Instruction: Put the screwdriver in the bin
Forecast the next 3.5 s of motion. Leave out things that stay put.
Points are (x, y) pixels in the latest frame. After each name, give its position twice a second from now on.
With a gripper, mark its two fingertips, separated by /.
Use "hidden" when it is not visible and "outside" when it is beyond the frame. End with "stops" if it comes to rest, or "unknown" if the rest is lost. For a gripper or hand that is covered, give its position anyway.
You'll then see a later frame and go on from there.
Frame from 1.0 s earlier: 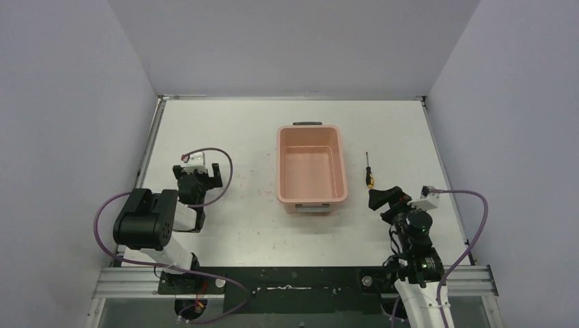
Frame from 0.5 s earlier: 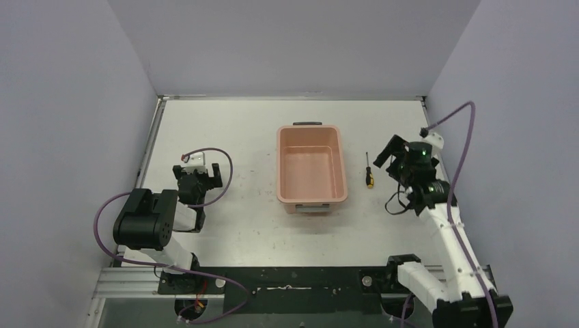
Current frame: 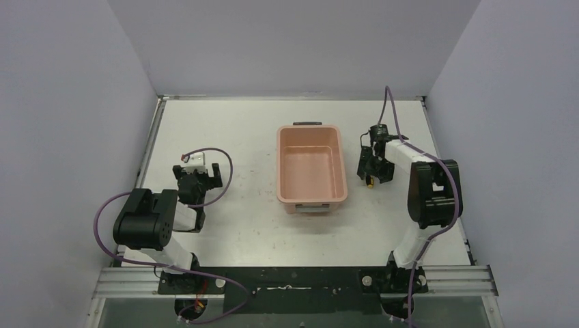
black and yellow screwdriver: (368, 171) (378, 146) hidden hidden hidden (302, 184) stops
right gripper: (361, 177)/(382, 180) (373, 151)/(386, 153) (334, 144)/(341, 143) (308, 184)/(314, 183) (303, 194)/(310, 193) (299, 166)/(332, 166) (334, 157)/(376, 160) (368, 184)/(414, 189)

